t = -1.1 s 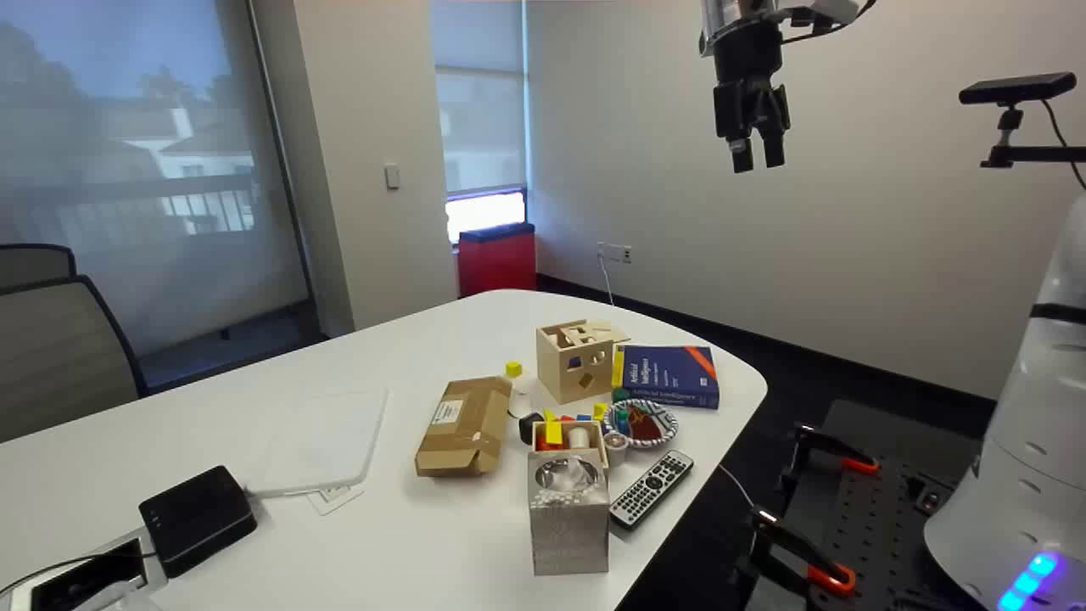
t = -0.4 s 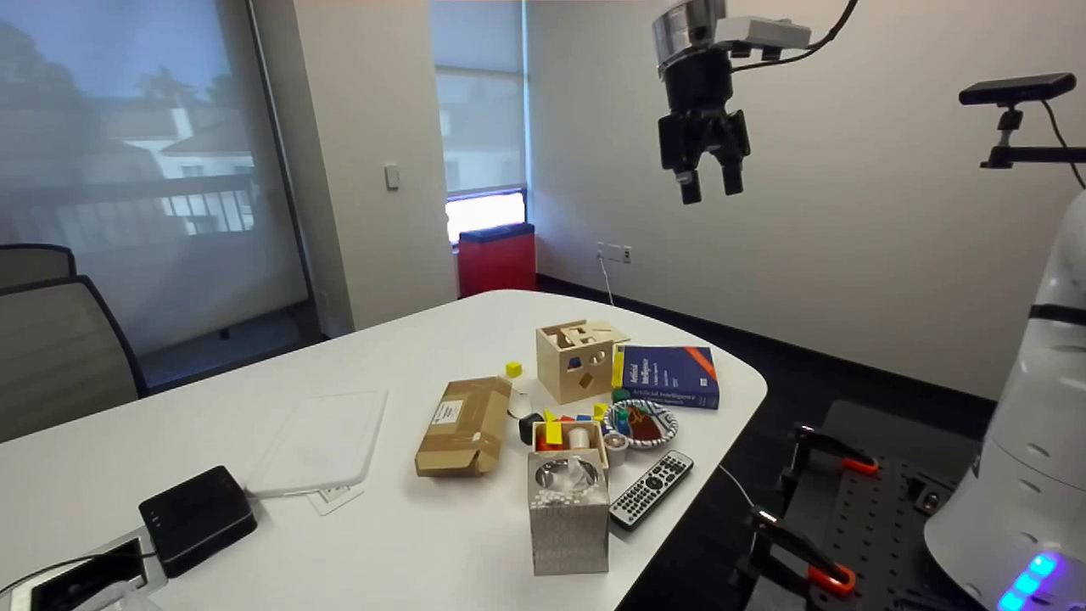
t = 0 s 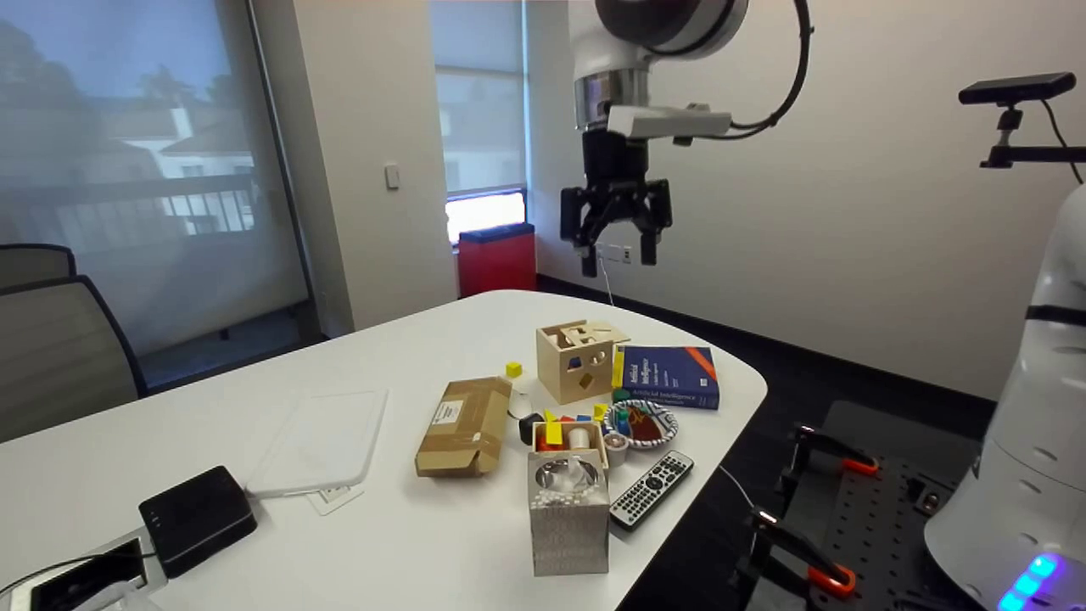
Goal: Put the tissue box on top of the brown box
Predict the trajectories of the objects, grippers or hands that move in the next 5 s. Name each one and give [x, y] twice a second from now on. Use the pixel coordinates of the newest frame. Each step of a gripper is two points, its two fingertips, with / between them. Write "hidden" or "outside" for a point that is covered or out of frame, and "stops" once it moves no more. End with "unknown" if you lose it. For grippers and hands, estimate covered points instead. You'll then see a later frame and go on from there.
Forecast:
silver tissue box: [568, 511] [568, 511] [568, 511] [566, 508] [563, 505] [555, 498] [553, 496] [553, 491] [552, 482] [546, 404] [512, 325]
gripper: [645, 265]/[592, 275] [623, 364]/[570, 380] [613, 429]/[562, 448] [620, 460]/[571, 480] [615, 472]/[566, 490] [607, 462]/[557, 474] [604, 455]/[559, 464] [587, 458]/[570, 462] [577, 451]/[573, 452] [576, 372]/[572, 372] [530, 281]/[527, 282]

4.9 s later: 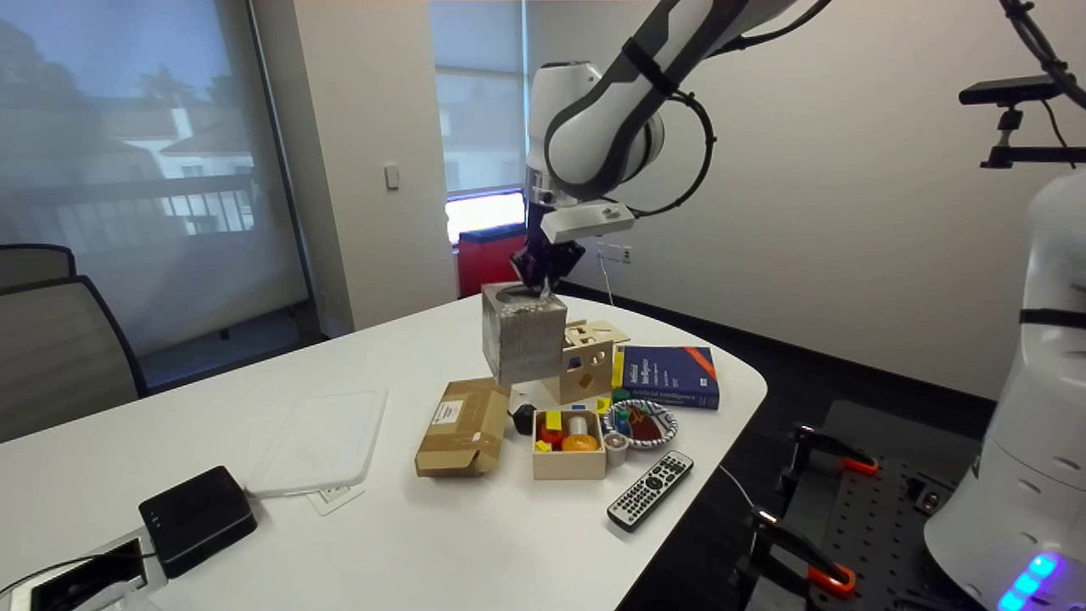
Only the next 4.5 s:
silver tissue box: [523, 334] [486, 303] [468, 321] [465, 343] [463, 359] [463, 367] stops
gripper: [544, 297]/[541, 297] [507, 271]/[504, 272] [490, 294]/[487, 294] [486, 320]/[483, 320] [483, 335]/[480, 335] [484, 344]/[480, 345] [492, 333]/[465, 339] [490, 299]/[451, 305] [484, 249]/[443, 254] [497, 224]/[454, 231]

